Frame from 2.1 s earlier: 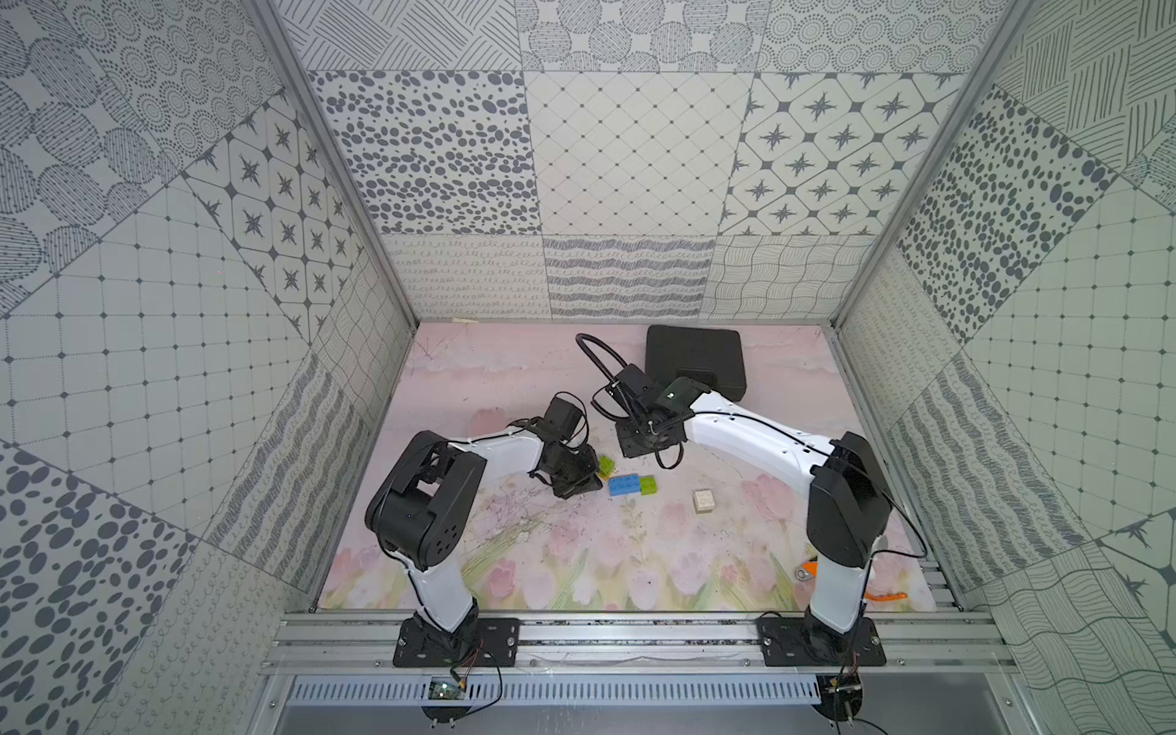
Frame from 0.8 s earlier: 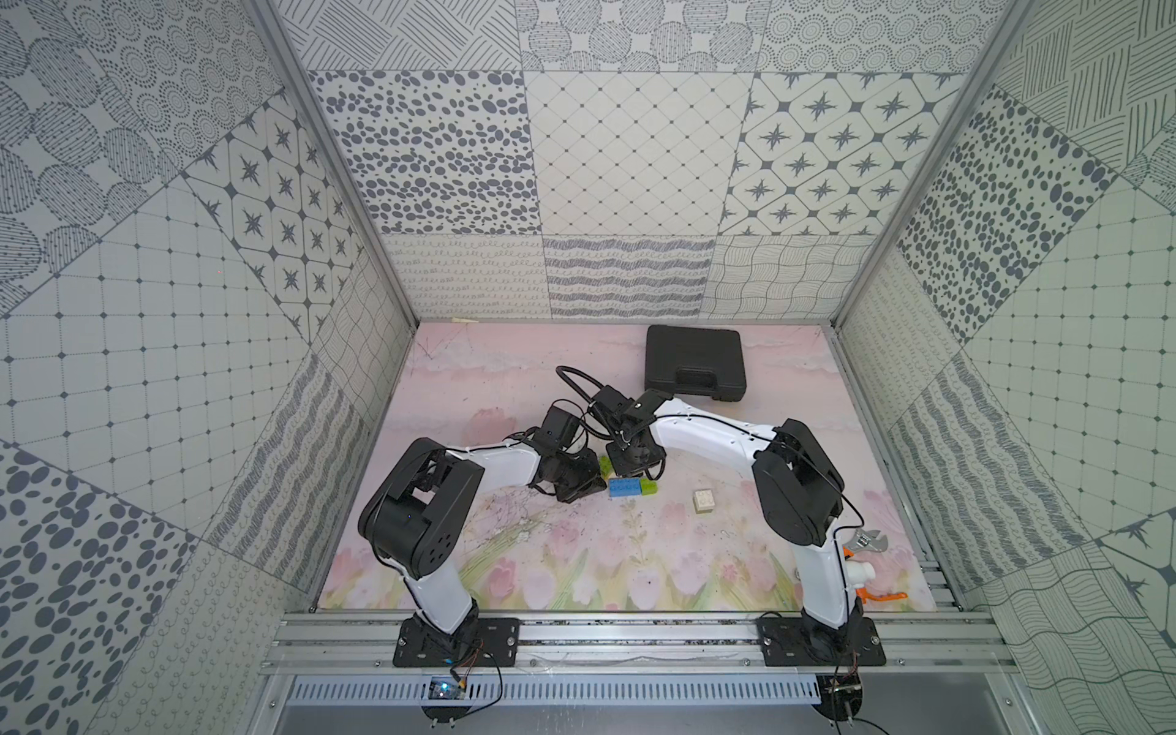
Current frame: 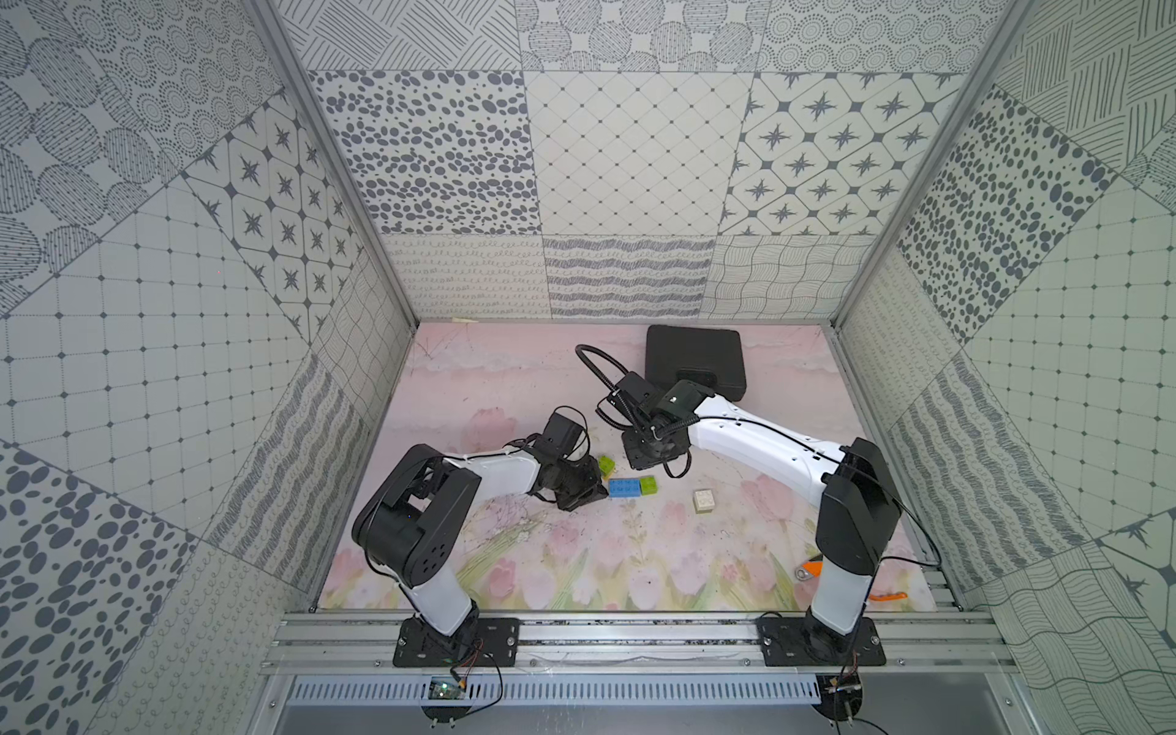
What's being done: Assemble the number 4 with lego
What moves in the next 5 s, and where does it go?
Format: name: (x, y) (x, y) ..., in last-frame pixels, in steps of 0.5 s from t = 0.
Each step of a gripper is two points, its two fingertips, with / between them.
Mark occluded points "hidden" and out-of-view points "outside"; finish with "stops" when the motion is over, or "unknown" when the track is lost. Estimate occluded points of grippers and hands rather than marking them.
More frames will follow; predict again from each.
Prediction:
robot's right gripper: (637, 459)/(652, 455) (635, 480)/(650, 476) (632, 481)/(646, 477) (633, 478)/(647, 475) (632, 482)/(647, 479) (633, 481)/(648, 479) (626, 465)/(658, 460) (690, 495)/(726, 491) (688, 498)/(711, 495) (704, 497)/(720, 495) (619, 469)/(636, 464)

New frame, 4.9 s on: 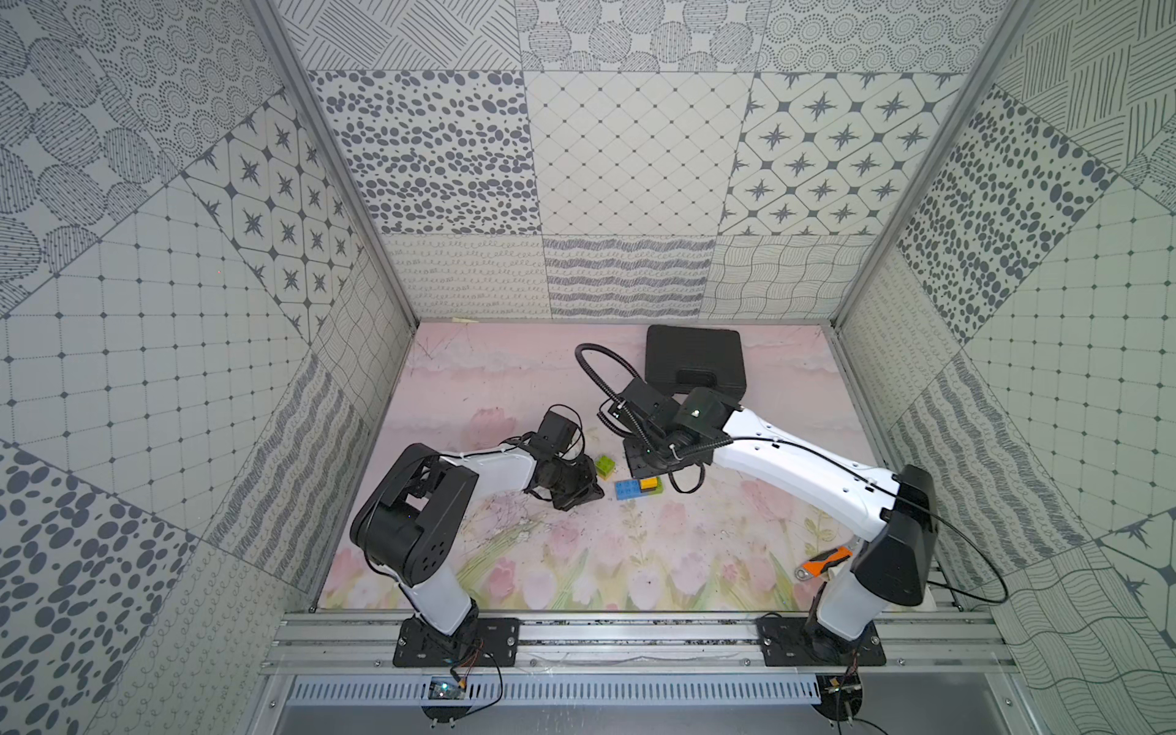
robot's left gripper: (601, 496)/(601, 496) (592, 495)/(592, 495) (592, 496)/(592, 496) (594, 495)/(594, 495) (596, 495)/(596, 495) (597, 494)/(597, 494) (597, 494)/(597, 494) (598, 494)/(598, 494) (577, 494)/(577, 494) (545, 515)/(545, 515) (550, 516)/(550, 516)
robot's right gripper: (636, 463)/(653, 459) (607, 482)/(623, 477) (613, 479)/(628, 475) (614, 483)/(629, 479) (616, 482)/(631, 479) (617, 481)/(632, 478) (617, 484)/(633, 482) (618, 475)/(645, 470) (579, 443)/(617, 437) (583, 475)/(615, 463) (592, 475)/(607, 468)

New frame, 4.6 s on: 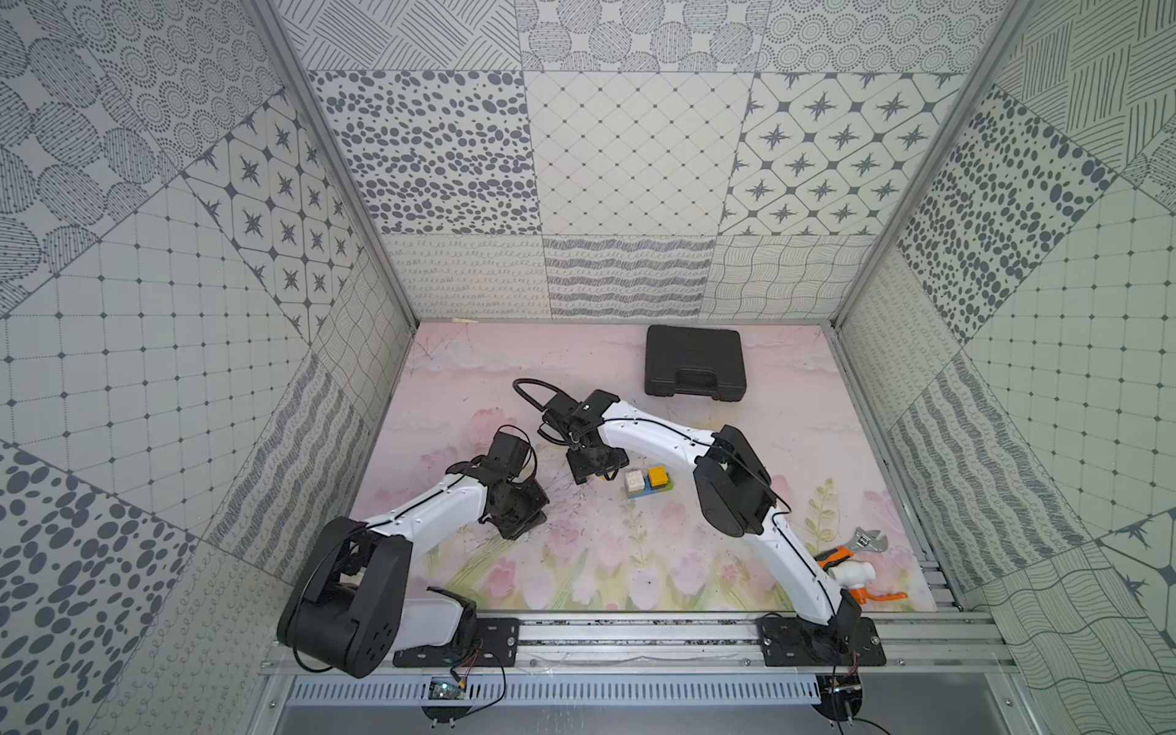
blue and green lego bar: (649, 487) hidden hidden hidden hidden (658, 474) (662, 469) stops
yellow and black lego stack: (658, 478) hidden hidden hidden hidden hidden hidden (674, 458) (674, 458) hidden hidden
robot's left gripper: (545, 518)/(545, 518) (553, 514)/(553, 514) (572, 511)/(572, 511) (599, 513)/(599, 513) (627, 513)/(628, 513) (640, 487)/(640, 486) (656, 460)/(657, 459) stops
robot's right gripper: (585, 477)/(613, 466) (594, 475)/(609, 469) (626, 521)/(643, 515) (631, 523)/(652, 518) (645, 493)/(684, 489) (661, 484)/(704, 475) (647, 466)/(681, 451) (652, 458)/(686, 443) (658, 456)/(684, 445) (662, 456)/(679, 449) (665, 461)/(679, 455)

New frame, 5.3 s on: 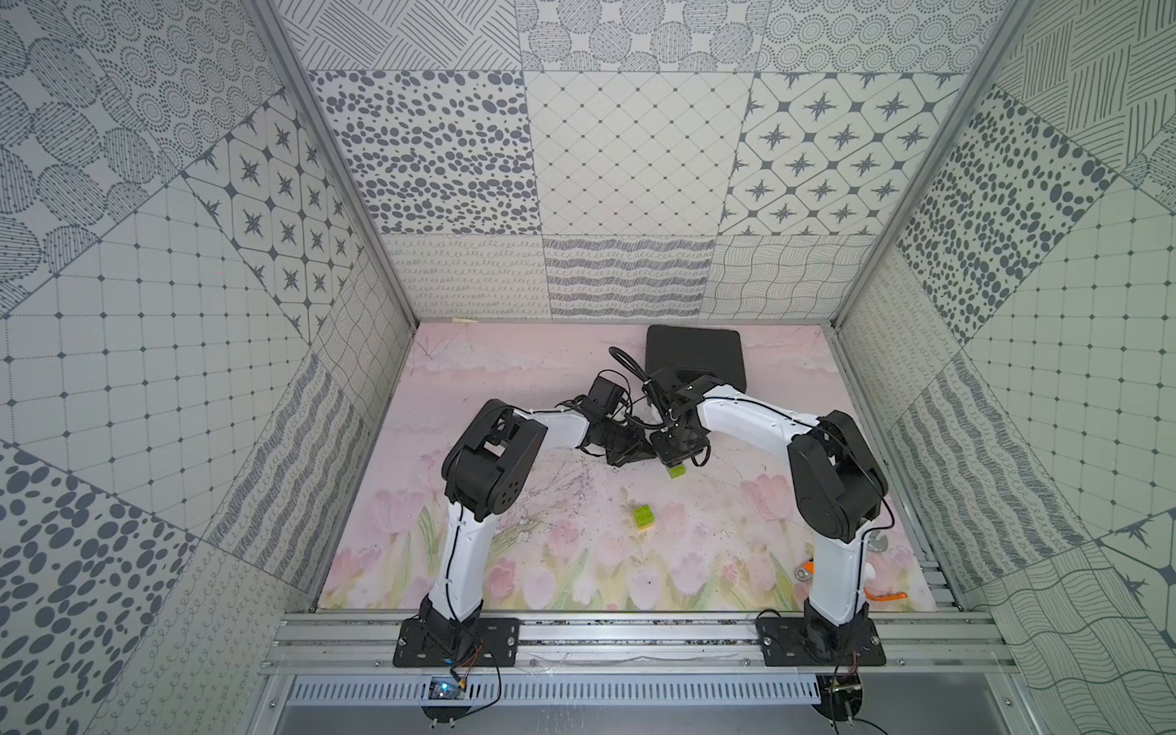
blue and green lego bar: (669, 463) (674, 458) hidden (652, 513) hidden (647, 518) (647, 519) (647, 519) (647, 520) (647, 520) hidden
robot's left gripper: (656, 456)/(656, 456) (622, 473)/(622, 473) (630, 511)/(630, 511) (633, 515)/(633, 515) (628, 519)/(628, 519) (636, 526)/(636, 526) (637, 526)/(637, 526) (638, 526)/(638, 526) (638, 526)/(638, 526) (638, 526)/(638, 526) (607, 494)/(607, 494)
robot's right gripper: (665, 461)/(678, 456) (666, 454)/(681, 450) (653, 498)/(669, 492) (646, 512)/(662, 506) (643, 516)/(659, 510) (640, 513)/(655, 505) (648, 512)/(664, 506) (643, 513)/(659, 508) (644, 514)/(661, 510) (646, 516)/(662, 512) (637, 517)/(652, 513)

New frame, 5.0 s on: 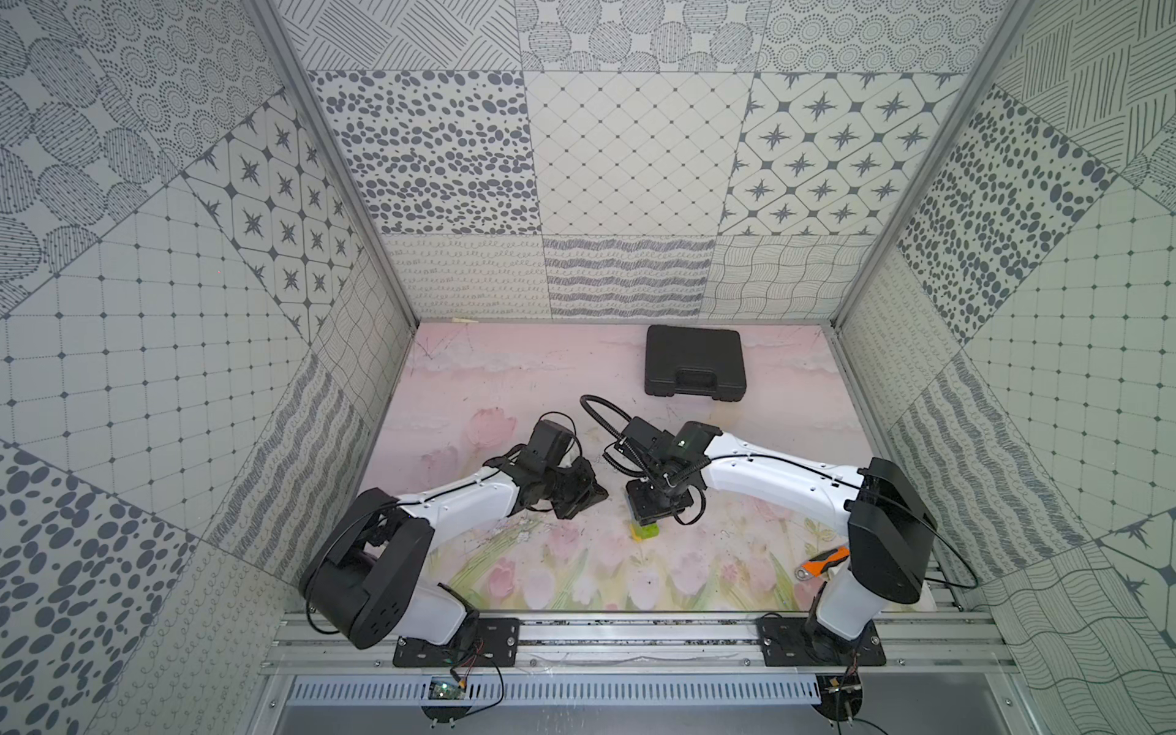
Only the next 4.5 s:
blue and green lego bar: hidden (603, 518) (601, 522) (601, 520) (616, 536) stops
yellow and black lego stack: hidden (617, 511) (619, 518) (618, 517) (629, 524) stops
white-topped lego stack: hidden (603, 491) (603, 496) (603, 496) (607, 512) stops
green and yellow lego stack: (643, 531) (595, 535) (592, 537) (592, 537) (615, 553) (625, 560) stops
robot's left gripper: (607, 494)/(607, 494) (570, 487)/(570, 486) (568, 496)/(568, 496) (588, 489)/(588, 489) (592, 518)/(592, 518) (581, 475)/(581, 475) (467, 406)/(477, 401) (440, 463)/(481, 447) (457, 437)/(498, 428) (462, 429)/(503, 423)
robot's right gripper: (636, 517)/(652, 513) (605, 515)/(616, 517) (607, 512)/(633, 519) (665, 505)/(704, 505) (701, 482)/(745, 486) (725, 451)/(771, 460) (803, 442)/(855, 463) (790, 438)/(838, 451) (753, 431)/(796, 434) (749, 415)/(792, 416)

